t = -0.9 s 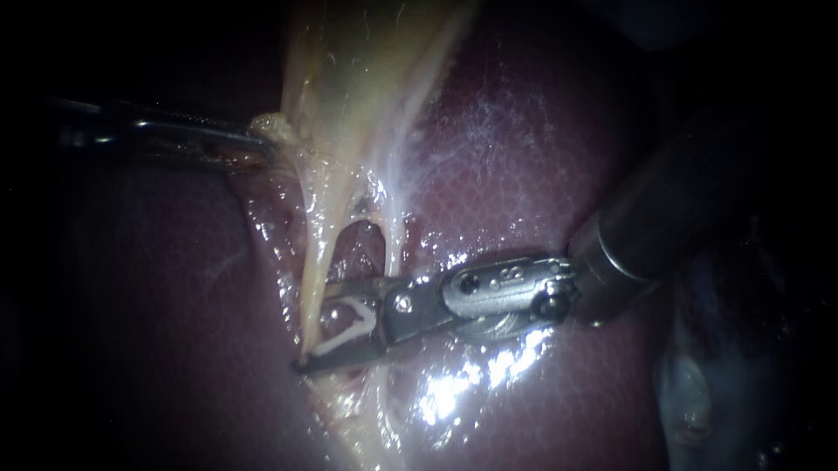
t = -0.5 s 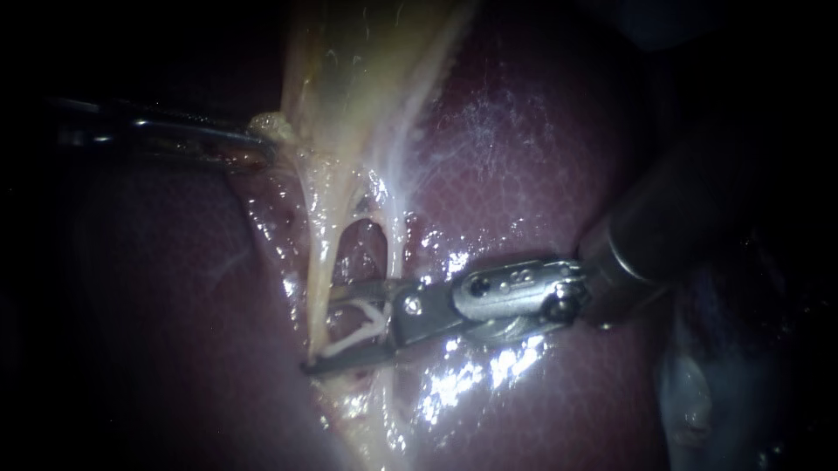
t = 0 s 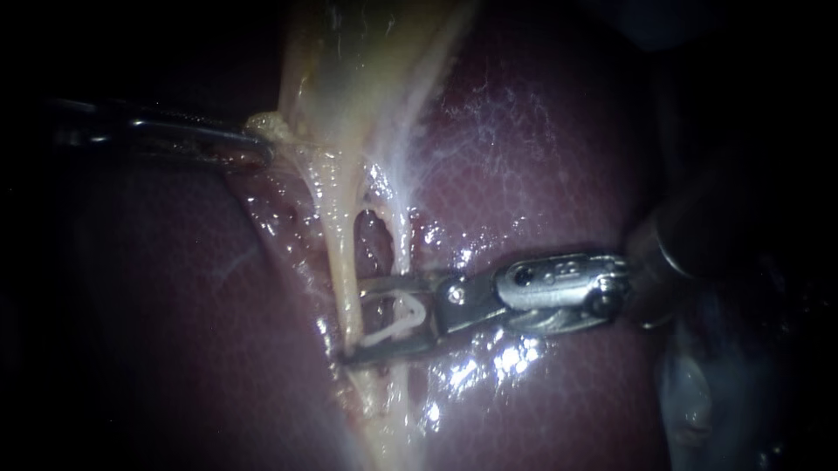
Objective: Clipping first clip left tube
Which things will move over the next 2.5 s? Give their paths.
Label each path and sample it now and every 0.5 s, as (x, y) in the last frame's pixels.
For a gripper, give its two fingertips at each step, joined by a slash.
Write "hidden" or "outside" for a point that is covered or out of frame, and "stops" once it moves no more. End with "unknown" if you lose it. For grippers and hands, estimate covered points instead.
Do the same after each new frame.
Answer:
white surgical clip: (388, 318) (401, 293) (384, 315) (367, 338) (356, 346) (350, 344)
right gripper: (340, 290)/(334, 360) (351, 288)/(352, 326) (334, 311)/(338, 350) (317, 334)/(324, 375) (306, 345)/(314, 386) (300, 349)/(308, 388)

